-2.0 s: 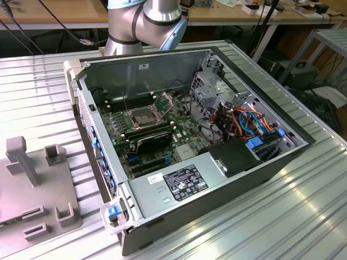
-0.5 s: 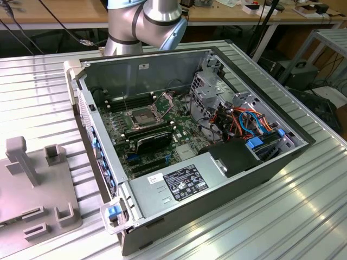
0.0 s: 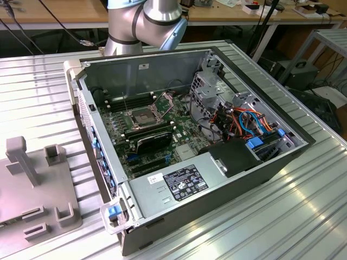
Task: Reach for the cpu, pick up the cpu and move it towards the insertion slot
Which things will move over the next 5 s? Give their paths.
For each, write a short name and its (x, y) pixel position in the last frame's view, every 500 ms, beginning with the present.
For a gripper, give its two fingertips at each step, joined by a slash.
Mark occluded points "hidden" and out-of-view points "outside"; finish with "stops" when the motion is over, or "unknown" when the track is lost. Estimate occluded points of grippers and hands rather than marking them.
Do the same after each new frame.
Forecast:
gripper: outside outside outside outside outside outside outside outside (0, 124)/outside (4, 123)/outside (7, 122)/outside

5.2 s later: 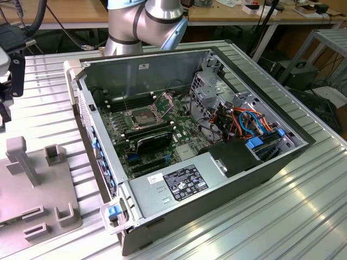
square silver CPU chip: (1, 123) (3, 121) (5, 118) (8, 117) (11, 116) (12, 116) (13, 116) (15, 115) (17, 115) (19, 114) (22, 114)
gripper: (9, 122)/outside (13, 121)/outside (18, 120)/outside (25, 118)/outside (28, 118)/outside (28, 118)/outside (30, 118)/outside (34, 117)/outside (37, 116)/(1, 123) (40, 116)/(4, 122) (44, 115)/(8, 121)

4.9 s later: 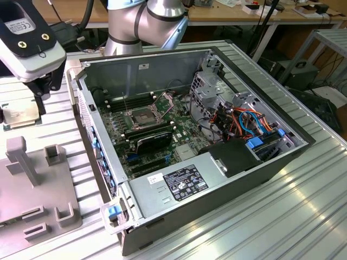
square silver CPU chip: (21, 114) (26, 113) (32, 112) (37, 111) (41, 111) (45, 110) (49, 109) (53, 109) (56, 108) (59, 107) (63, 107)
gripper: (43, 115)/(8, 121) (48, 114)/(12, 121) (53, 113)/(19, 119) (57, 112)/(23, 118) (63, 111)/(30, 117) (67, 111)/(34, 116) (69, 110)/(36, 116) (71, 110)/(38, 116) (74, 109)/(42, 115) (77, 109)/(45, 114) (80, 108)/(49, 114)

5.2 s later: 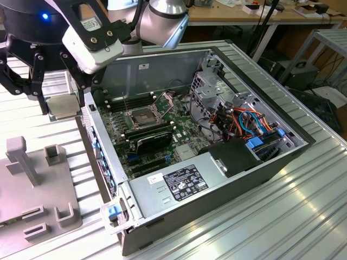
square silver CPU chip: (64, 107) (67, 106) (71, 105) (76, 104) (82, 103) (91, 102) (99, 100) (103, 99) (107, 99) (112, 96) (113, 94)
gripper: (81, 108)/(50, 113) (84, 107)/(54, 113) (88, 106)/(58, 112) (91, 106)/(61, 111) (96, 105)/(66, 110) (98, 105)/(69, 110) (112, 102)/(84, 107) (117, 101)/(90, 106) (120, 100)/(94, 105) (125, 97)/(99, 102) (127, 96)/(101, 100)

